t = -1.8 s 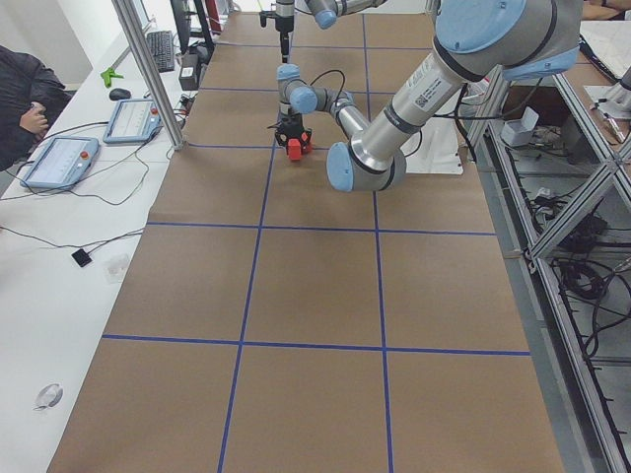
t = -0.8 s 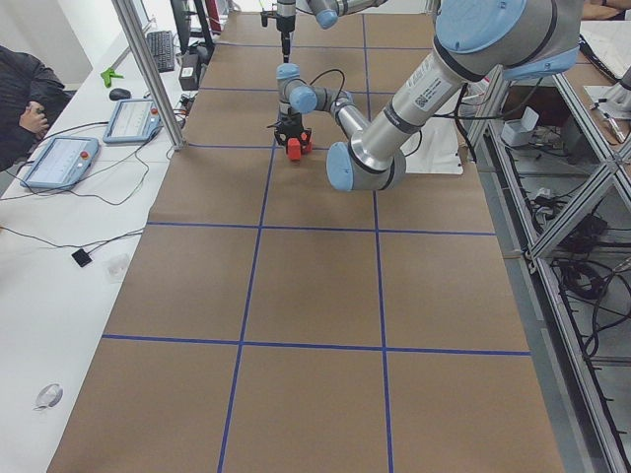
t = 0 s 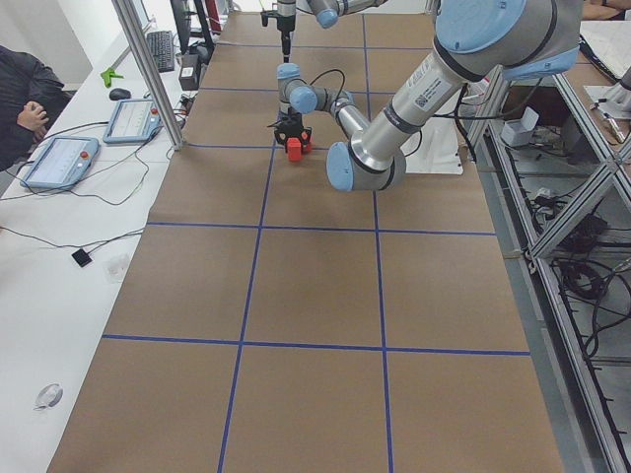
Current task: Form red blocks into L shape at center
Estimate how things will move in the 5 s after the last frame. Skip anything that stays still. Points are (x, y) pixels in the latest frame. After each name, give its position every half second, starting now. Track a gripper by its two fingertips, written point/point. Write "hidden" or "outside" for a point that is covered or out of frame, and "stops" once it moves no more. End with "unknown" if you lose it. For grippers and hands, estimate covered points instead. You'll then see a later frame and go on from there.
robot's left gripper: (302, 153)/(288, 153) (305, 152)/(285, 152) (301, 142)/(279, 142) (299, 134)/(278, 128) (280, 156)/(271, 142) (253, 198)/(259, 179) (241, 270)/(249, 242) (263, 316)/(269, 285) (266, 332)/(273, 298) (265, 337)/(275, 303) (261, 343)/(273, 310)
robot's right gripper: (287, 62)/(286, 53) (287, 62)/(286, 53) (287, 61)/(286, 52) (289, 56)/(287, 48) (284, 48)/(283, 39) (275, 29)/(277, 20) (286, 14)/(289, 7) (295, 13)/(299, 6) (297, 13)/(300, 6) (299, 13)/(302, 7) (301, 10)/(305, 3)

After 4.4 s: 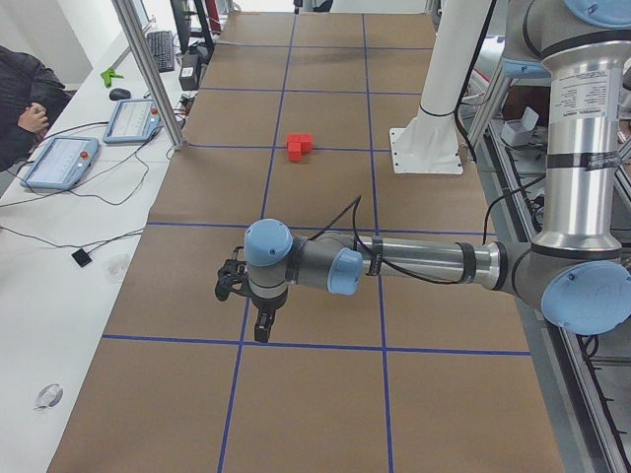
robot's left gripper: (265, 336)/(275, 302) (261, 343)/(273, 310) (260, 343)/(272, 310) (263, 347)/(275, 314) (266, 350)/(276, 316) (268, 342)/(278, 308) stops
robot's right gripper: (298, 13)/(302, 7) (300, 10)/(303, 4) (307, 7)/outside (311, 2)/outside (311, 2)/outside (311, 3)/outside (309, 6)/outside (308, 7)/(310, 0) (312, 9)/(314, 2) stops

